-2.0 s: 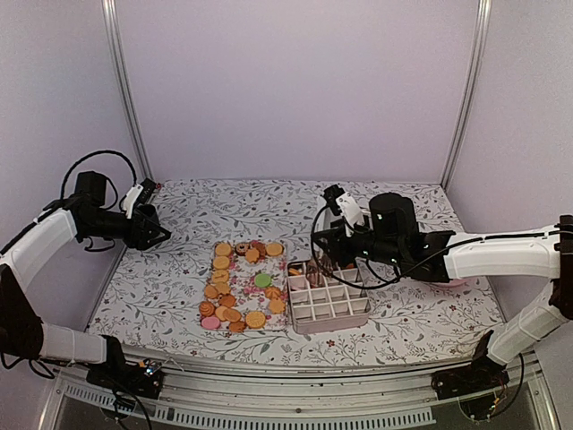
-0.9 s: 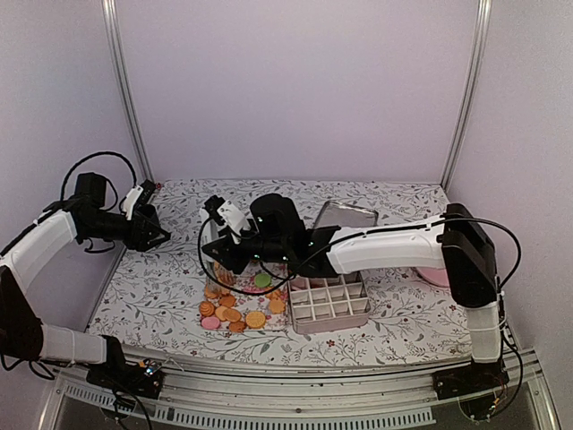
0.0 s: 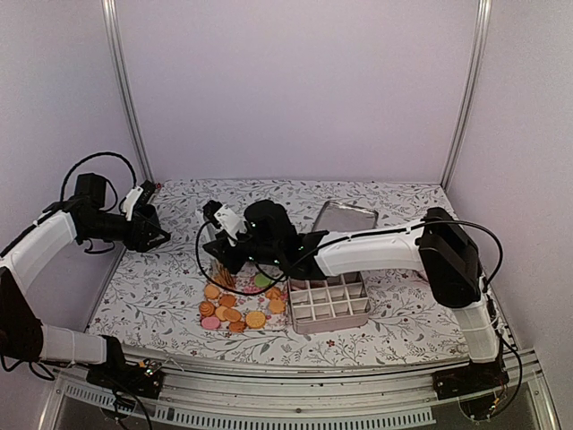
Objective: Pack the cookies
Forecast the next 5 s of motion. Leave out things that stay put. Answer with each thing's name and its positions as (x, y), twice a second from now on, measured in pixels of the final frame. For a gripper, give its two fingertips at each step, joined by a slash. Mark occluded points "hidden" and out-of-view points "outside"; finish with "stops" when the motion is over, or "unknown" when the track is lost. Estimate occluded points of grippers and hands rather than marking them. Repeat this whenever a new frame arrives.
metal tongs with white handle: (215, 251) (238, 242) (275, 228) (323, 225) (353, 227) (355, 236) (347, 238) (314, 226) (281, 223) (246, 246) (222, 264)
orange swirl cookie: (226, 284) (248, 276) (276, 264) (320, 262) (348, 263) (351, 271) (353, 277) hidden hidden hidden hidden
robot's left gripper: (158, 229)/(169, 237) (158, 230)/(169, 238) (159, 231)/(170, 239) (159, 229)/(170, 237) (159, 229)/(170, 237) (159, 228)/(169, 236) (159, 228)/(170, 236) (164, 228)/(174, 235) (166, 231)/(175, 237) (164, 238)/(174, 245) (155, 246)/(166, 254)
robot's right gripper: (208, 245)/(214, 239) (228, 237)/(234, 232) (269, 218)/(275, 214) (317, 218)/(323, 214) (354, 218)/(360, 215) (351, 226)/(358, 222) (350, 230)/(357, 225) (338, 209)/(352, 202) (257, 221)/(269, 211) (210, 257)/(220, 246) (211, 259)/(219, 249)

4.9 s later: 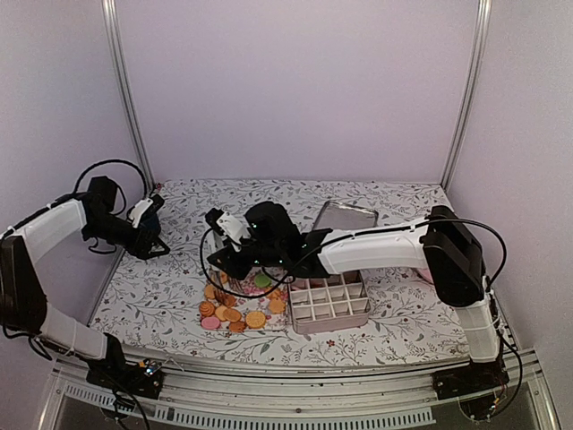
metal tongs with white handle: (220, 263) (226, 266) (233, 269) (219, 273) (199, 278) (183, 289) (189, 290) (195, 289) (204, 277) (210, 267) (205, 270)
robot's left gripper: (157, 243)/(168, 251) (148, 247)/(160, 256) (148, 241)/(159, 252) (150, 244)/(161, 254) (151, 257)/(162, 268) stops
robot's right gripper: (211, 259)/(220, 247) (212, 264)/(221, 254) (225, 268)/(231, 262) (224, 257)/(229, 252) (188, 260)/(196, 252) (166, 279)/(175, 266) (171, 284)/(181, 269) (178, 286)/(186, 274) (192, 273)/(200, 264) (199, 256)/(206, 249) (188, 272)/(198, 262)

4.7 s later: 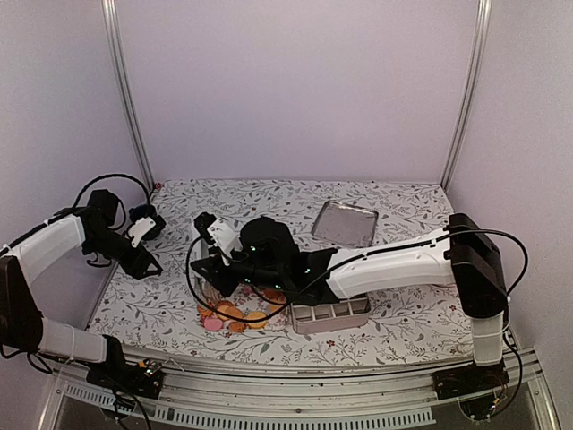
metal tongs with white handle: (207, 267) (203, 272) (199, 278) (201, 278) (201, 277) (202, 277) (201, 278) (200, 280) (201, 284) (207, 281) (218, 264)
orange swirl cookie: (205, 308) (205, 304) (206, 300) (207, 300) (208, 302) (208, 302) (208, 302) (208, 303) (209, 305) (213, 302) (215, 298)
robot's right gripper: (193, 264)/(202, 255) (185, 273)/(195, 263) (189, 272)/(199, 261) (190, 275)/(199, 263) (186, 267)/(191, 262) (191, 268)/(198, 261) (190, 270)/(202, 259) (185, 273)/(197, 262) (184, 277)/(192, 268) (196, 272)/(204, 264) (212, 256)/(219, 251)

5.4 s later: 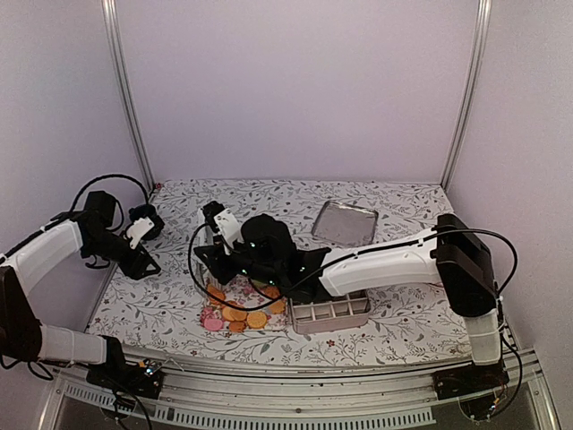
metal tongs with white handle: (204, 255) (212, 268) (213, 271) (214, 276) (222, 279) (235, 280) (239, 280) (246, 270) (259, 253) (294, 248) (305, 256)
orange round cookie: (238, 313) (238, 313) (238, 313) (238, 313) (242, 314) (246, 314) (247, 314) (249, 307) (259, 292) (290, 286) (301, 295)
large golden dotted biscuit: (256, 319) (256, 319) (256, 319) (256, 319) (259, 319) (264, 319) (265, 319) (267, 319) stops
robot's right gripper: (197, 249)/(209, 241) (201, 257)/(212, 248) (198, 262)/(210, 252) (205, 269)/(216, 259) (215, 272)/(225, 264) (225, 274)/(239, 262) (231, 277)/(243, 266) (235, 275)/(244, 267) (242, 248)/(252, 239) (294, 244)/(304, 236) (293, 249)/(303, 242)

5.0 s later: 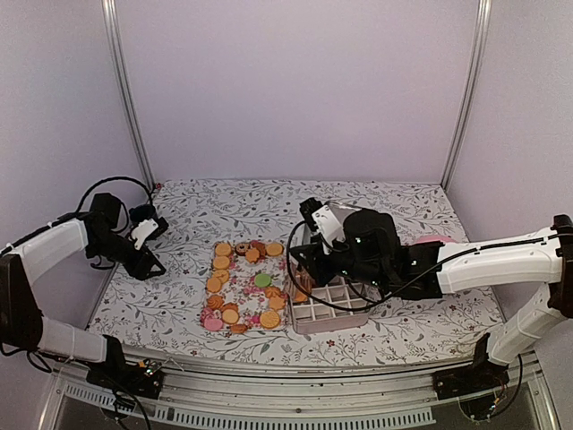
metal tongs with white handle: (305, 256) (296, 251) (273, 241) (226, 262) (198, 271) (198, 278) (209, 288) stops
robot's left gripper: (154, 259)/(164, 272) (154, 259)/(165, 271) (154, 259)/(164, 271) (156, 256)/(167, 267) (161, 251)/(171, 261) (167, 251)/(176, 259) (172, 225)/(182, 232) (174, 246)/(183, 254) (183, 269)/(191, 278) (195, 243)/(203, 247) (183, 224)/(189, 230)
robot's right gripper: (293, 249)/(303, 242) (292, 249)/(306, 240) (273, 234)/(286, 224) (216, 263)/(227, 250) (210, 279)/(220, 265) (223, 276)/(229, 267) (239, 232)/(253, 220) (250, 241)/(265, 231) (264, 231)/(281, 220) (277, 219)/(295, 208) (288, 212)/(306, 204)

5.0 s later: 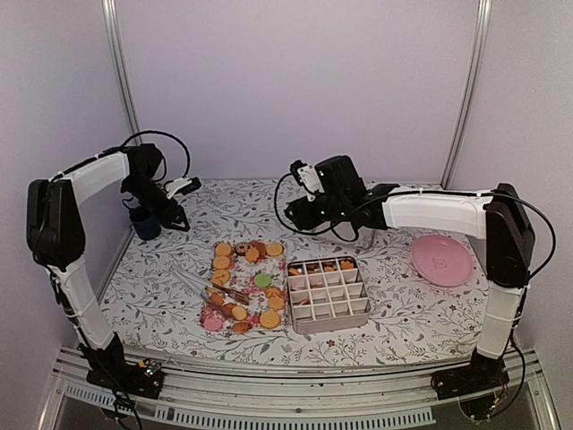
metal tongs with white handle: (210, 289) (210, 289) (210, 289) (210, 289) (210, 289) (212, 281) (219, 253) (229, 214) (221, 222) (213, 240) (210, 248)
robot's left gripper: (182, 223)/(188, 230) (189, 252)/(187, 263) (200, 271)/(197, 277) (200, 276)/(197, 281) (200, 271)/(197, 276) (198, 273)/(198, 273) (208, 234)/(208, 234) (219, 174)/(219, 174) (212, 190)/(212, 190) (203, 209)/(203, 209) (198, 216)/(198, 216)
robot's right gripper: (288, 212)/(306, 204) (290, 216)/(306, 208) (292, 217)/(306, 210) (294, 211)/(306, 204) (295, 208)/(307, 202) (295, 205)/(306, 198) (294, 193)/(306, 188) (281, 172)/(289, 174) (257, 200)/(261, 201) (215, 245)/(215, 242) (208, 245)/(208, 245)

